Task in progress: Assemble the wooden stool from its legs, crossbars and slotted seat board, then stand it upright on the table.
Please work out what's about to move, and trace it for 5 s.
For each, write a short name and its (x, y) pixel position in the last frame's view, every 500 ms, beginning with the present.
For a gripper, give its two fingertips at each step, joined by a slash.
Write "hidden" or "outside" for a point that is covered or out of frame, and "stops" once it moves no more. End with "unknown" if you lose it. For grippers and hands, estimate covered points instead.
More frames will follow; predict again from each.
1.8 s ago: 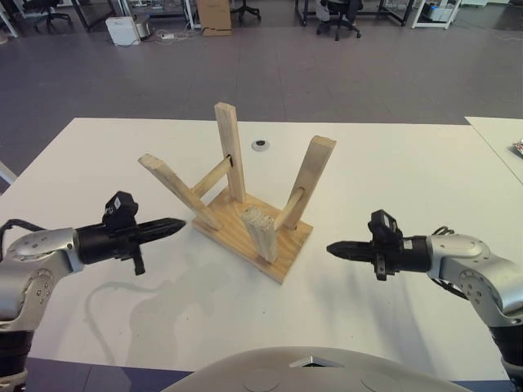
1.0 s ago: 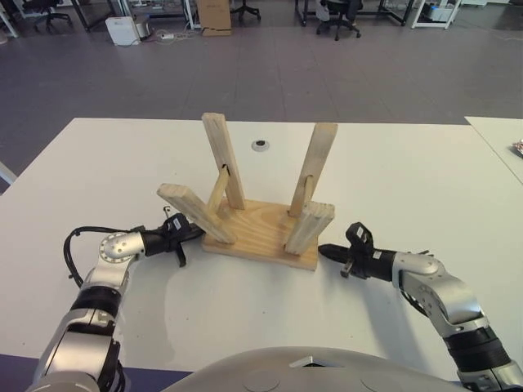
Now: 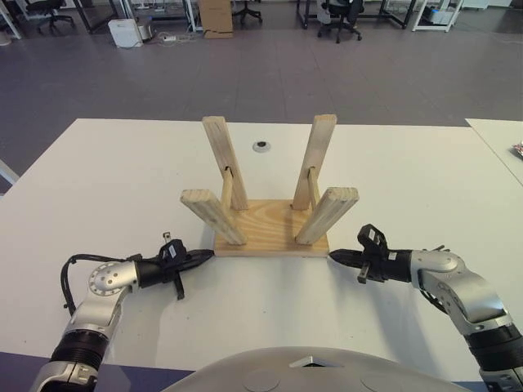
wooden stool: (270, 197) (271, 196) (273, 194) (279, 189) (267, 192) (246, 208) (244, 216) (248, 228) (252, 204) (251, 196) (244, 172)
left gripper: (213, 252)/(213, 254) (214, 252)/(214, 255) (215, 253)/(215, 256) (215, 248)/(215, 251) (209, 242)/(211, 247) (188, 243)/(196, 256) (164, 219)/(178, 239) (169, 215)/(184, 237) (184, 221)/(195, 243) (177, 206)/(189, 227) (168, 202)/(181, 221)
right gripper: (329, 253)/(329, 256) (336, 247)/(336, 249) (343, 240)/(343, 242) (352, 235)/(352, 238) (346, 228)/(345, 234) (322, 247)/(320, 263) (297, 272)/(294, 297) (270, 292)/(266, 320) (288, 252)/(279, 271) (261, 247)/(247, 269) (265, 225)/(254, 235)

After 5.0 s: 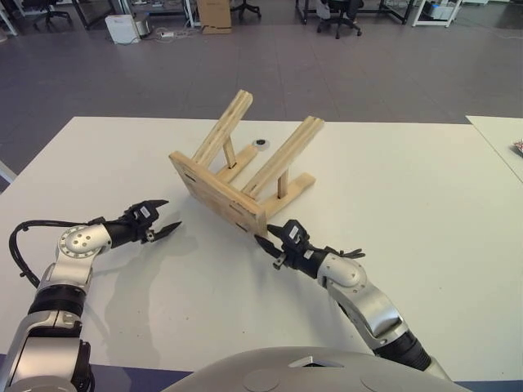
wooden stool: (244, 172) (270, 180) (274, 213) (271, 212) (270, 186) (273, 133) (264, 131) (250, 168) (262, 179) (286, 190) (293, 195)
left gripper: (168, 202)/(181, 221) (171, 203)/(184, 222) (190, 265)/(190, 293) (212, 244)/(216, 270) (217, 226)/(224, 238) (215, 131)/(220, 137) (190, 66)/(192, 69) (161, 99)/(162, 103) (187, 169)/(188, 172) (220, 220)/(220, 222) (211, 240)/(211, 242)
right gripper: (265, 225)/(254, 235) (307, 229)/(298, 239) (335, 247)/(330, 266) (332, 248)/(327, 267) (340, 210)/(334, 223) (343, 146)/(338, 150) (322, 160)/(322, 163) (313, 203)/(312, 205) (318, 222)/(317, 224) (340, 234)/(339, 236) (353, 235)/(352, 237)

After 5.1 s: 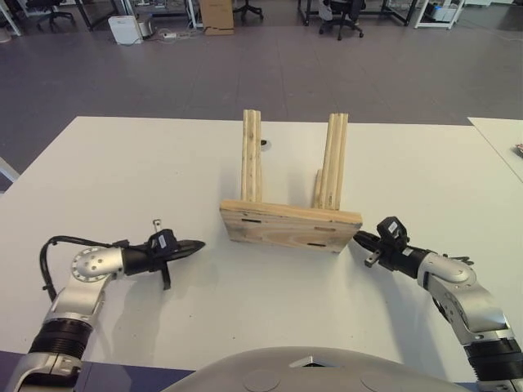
wooden stool: (292, 194) (293, 196) (275, 201) (275, 201) (272, 202) (269, 202) (271, 202) (273, 202) (270, 204) (274, 182) (279, 153)
left gripper: (204, 243)/(204, 245) (229, 221)/(229, 224) (203, 223)/(204, 225) (193, 254)/(194, 256) (198, 241)/(200, 248) (199, 243)/(204, 261) (209, 240)/(215, 265) (220, 238)/(227, 268) (224, 242)/(231, 260) (227, 200)/(233, 209) (230, 146)/(235, 148)
right gripper: (353, 234)/(352, 236) (346, 247)/(345, 249) (333, 247)/(332, 250) (355, 216)/(346, 226) (338, 217)/(329, 232) (334, 224)/(326, 236) (333, 223)/(325, 241) (331, 222)/(325, 246) (328, 232)/(320, 250) (328, 194)/(322, 203) (330, 143)/(326, 144)

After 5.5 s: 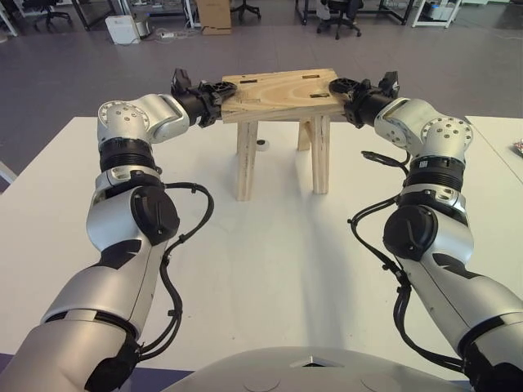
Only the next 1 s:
left gripper: (234, 92)/(236, 87) (163, 145)/(179, 135) (120, 177)/(145, 164)
right gripper: (332, 92)/(329, 85) (374, 151)/(357, 143) (399, 186)/(374, 177)

